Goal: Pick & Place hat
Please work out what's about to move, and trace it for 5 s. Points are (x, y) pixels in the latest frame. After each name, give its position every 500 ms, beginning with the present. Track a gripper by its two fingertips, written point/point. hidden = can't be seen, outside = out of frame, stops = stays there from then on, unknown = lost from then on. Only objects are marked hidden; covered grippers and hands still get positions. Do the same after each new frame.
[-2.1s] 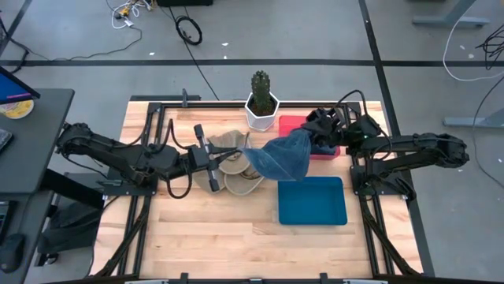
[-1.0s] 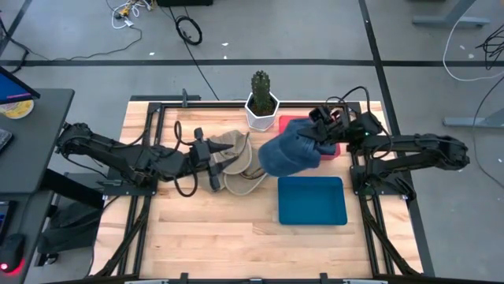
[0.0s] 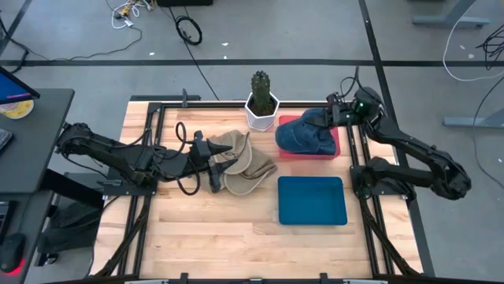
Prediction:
robot's right gripper: (304, 120)/(304, 120) (308, 119)/(308, 119) (306, 125)/(306, 125) (303, 127)/(303, 127) (298, 131)/(298, 130) (300, 128)/(300, 128) (304, 136)/(304, 136) (307, 134)/(308, 133) (303, 139)/(306, 137) (314, 125)/(320, 125) (324, 113)/(330, 113)

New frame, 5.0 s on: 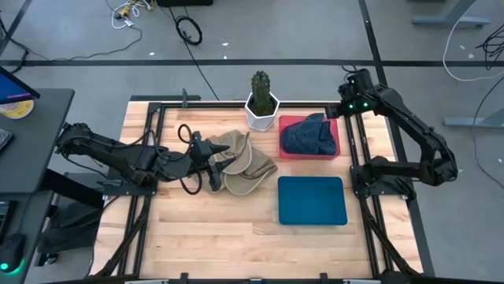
robot's left gripper: (230, 147)/(235, 158) (230, 148)/(235, 158) (230, 148)/(235, 158) (230, 148)/(235, 158) (229, 148)/(235, 158) (229, 148)/(235, 159) (229, 148)/(234, 159) (226, 146)/(232, 157) (227, 153)/(228, 165) (228, 157)/(226, 173) (226, 156)/(223, 169)
robot's right gripper: (325, 114)/(332, 113) (320, 116)/(321, 116) (315, 123)/(315, 123) (312, 120)/(312, 120) (317, 132)/(317, 132) (317, 125)/(319, 125) (322, 132)/(332, 133) (320, 146)/(323, 148) stops

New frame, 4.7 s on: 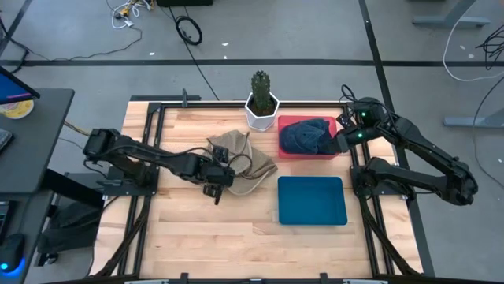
beige cap: (231, 151) (231, 151) (231, 149) (232, 131) (234, 111) (238, 125) (245, 139) (254, 150) (306, 137) (300, 147) (291, 147)
robot's left gripper: (228, 161)/(224, 175) (226, 156)/(223, 167) (222, 159)/(222, 160) (223, 139)/(223, 139) (227, 117)/(228, 117) (229, 136)/(230, 136) (238, 154)/(238, 154) (247, 155)/(247, 155) (287, 145)/(288, 146) (288, 151)/(289, 151) (283, 155)/(283, 155)
robot's right gripper: (319, 149)/(322, 146) (317, 146)/(321, 144) (317, 145)/(321, 141) (317, 144)/(320, 140) (317, 143)/(321, 139) (317, 144)/(321, 139) (317, 145)/(321, 140) (317, 146)/(321, 141) (318, 149)/(321, 145) (329, 159)/(332, 153) (331, 156)/(336, 152)

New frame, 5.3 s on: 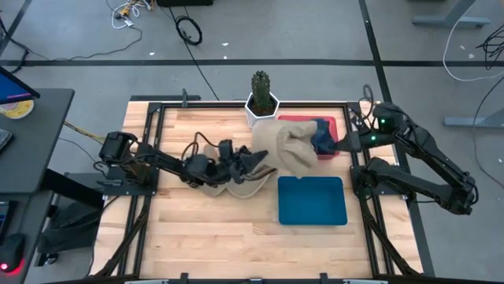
beige cap: (286, 146) (286, 136) (286, 128) (290, 128) (292, 129) (305, 138) (328, 157) (332, 166) (325, 176) (317, 190) (316, 203)
robot's left gripper: (267, 151)/(267, 152) (267, 145)/(267, 145) (267, 137)/(267, 137) (268, 138)/(268, 138) (268, 137)/(268, 138) (272, 139)/(272, 147) (273, 143)/(274, 152) (269, 137)/(271, 147) (268, 135)/(271, 145) (269, 130)/(272, 140) (269, 129)/(272, 138)
robot's right gripper: (327, 148)/(330, 149) (327, 123)/(322, 127) (317, 128)/(306, 127) (325, 126)/(311, 124) (320, 130)/(319, 130) (327, 130)/(326, 130) (343, 146)/(342, 146) (338, 160)/(337, 160) (327, 170)/(327, 170) (321, 182)/(321, 182) (318, 194)/(318, 194)

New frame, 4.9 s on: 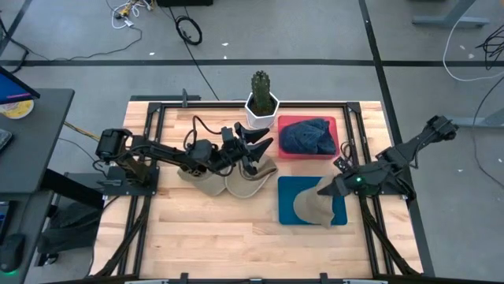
robot's right gripper: (318, 193)/(318, 193) (316, 198)/(316, 198) (320, 201)/(320, 201) (322, 203)/(322, 202) (324, 199)/(324, 198) (328, 195)/(329, 195) (325, 197)/(325, 197) (312, 206)/(312, 206) (317, 209)/(317, 209) (327, 207)/(327, 206) (334, 206)/(335, 206)

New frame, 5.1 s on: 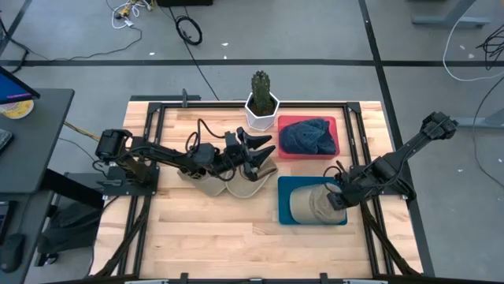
robot's left gripper: (272, 137)/(275, 146) (272, 137)/(275, 146) (272, 138)/(275, 147) (272, 138)/(275, 147) (261, 138)/(266, 147) (213, 146)/(221, 152) (190, 157)/(200, 165) (185, 160)/(195, 165) (184, 162)/(195, 165) (184, 167)/(194, 170) (190, 169)/(192, 170)
robot's right gripper: (335, 209)/(336, 209) (334, 216)/(343, 213) (344, 218)/(353, 215) (348, 204)/(351, 204) (343, 163)/(337, 162) (332, 160)/(329, 155) (319, 170)/(318, 164) (315, 173)/(315, 167) (315, 173)/(315, 166) (314, 168)/(314, 162) (313, 167)/(314, 161)

